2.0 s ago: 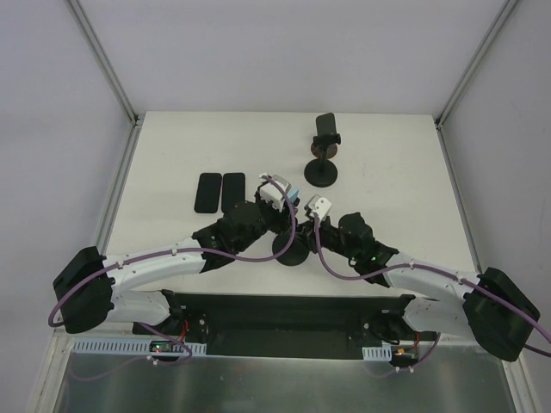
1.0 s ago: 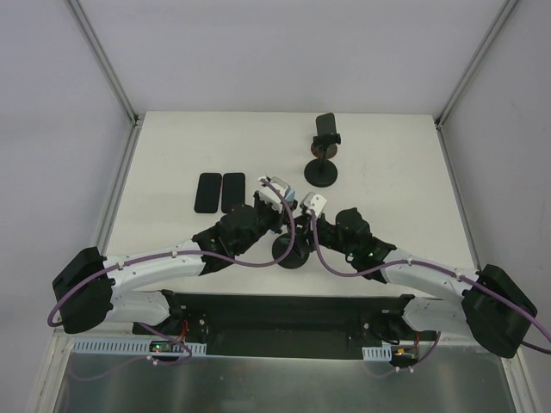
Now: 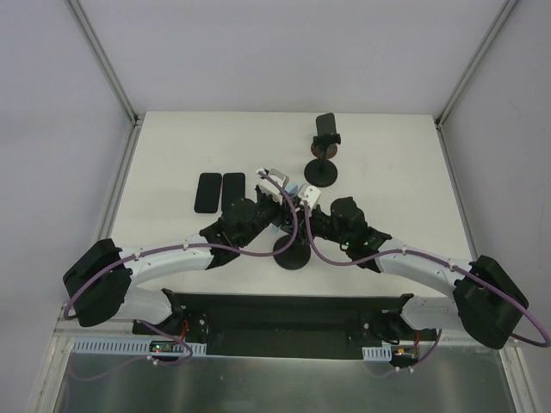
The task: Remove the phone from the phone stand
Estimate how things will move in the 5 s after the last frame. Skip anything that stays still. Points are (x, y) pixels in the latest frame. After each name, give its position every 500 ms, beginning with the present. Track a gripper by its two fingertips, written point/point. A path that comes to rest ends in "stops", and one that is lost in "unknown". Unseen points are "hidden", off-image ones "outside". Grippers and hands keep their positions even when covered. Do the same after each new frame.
phone in light blue case: (284, 208) (277, 212) (255, 210) (244, 213) (219, 210) (201, 212) (198, 215) (200, 216) (201, 216) (204, 211) (207, 206)
black clamp phone stand with round base: (291, 238) (290, 243) (289, 246) (292, 243) (321, 221) (352, 185) (359, 165) stops
robot's left gripper: (295, 192)/(298, 194) (284, 194)/(286, 195) (268, 201)/(270, 203) (252, 197)/(254, 199) (218, 184)/(221, 184) (198, 182)/(201, 182) (198, 189)/(201, 189) stops
robot's right gripper: (280, 228)/(284, 221) (277, 234)/(280, 227) (276, 240)/(279, 232) (282, 236)/(286, 228) (315, 209)/(322, 205) (362, 170)/(371, 171) (356, 145)/(371, 145) (343, 141)/(375, 135) (254, 199)/(277, 173) (210, 243)/(223, 211) (207, 223)/(216, 206)

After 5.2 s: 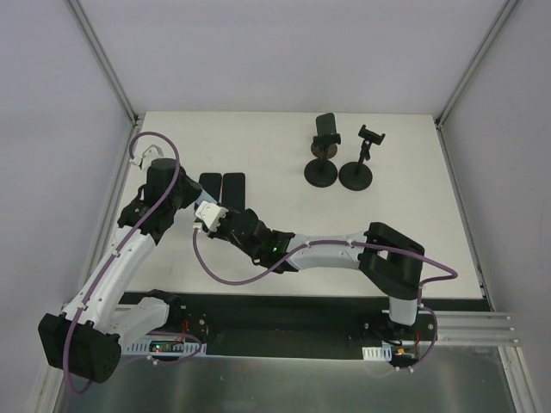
phone in light blue case: (208, 205) (218, 196) (254, 180) (256, 184) (256, 187) (255, 190) stops
robot's left gripper: (199, 187)/(201, 185) (185, 191)/(208, 174) (161, 189)/(188, 174) (160, 186)/(189, 173) (161, 185)/(190, 173) (162, 185)/(191, 173) (162, 185)/(192, 173) (162, 185)/(192, 173) (162, 185)/(191, 173) (150, 186)/(180, 171) (108, 200)/(134, 177)
robot's right gripper: (212, 214)/(216, 207) (236, 208)/(238, 206) (263, 195)/(265, 194) (257, 198)/(259, 198) (253, 197)/(255, 198) (251, 199)/(254, 200) (247, 199)/(261, 206) (252, 197)/(274, 202) (243, 195)/(265, 194) (259, 196)/(283, 190) (335, 169)/(369, 164)

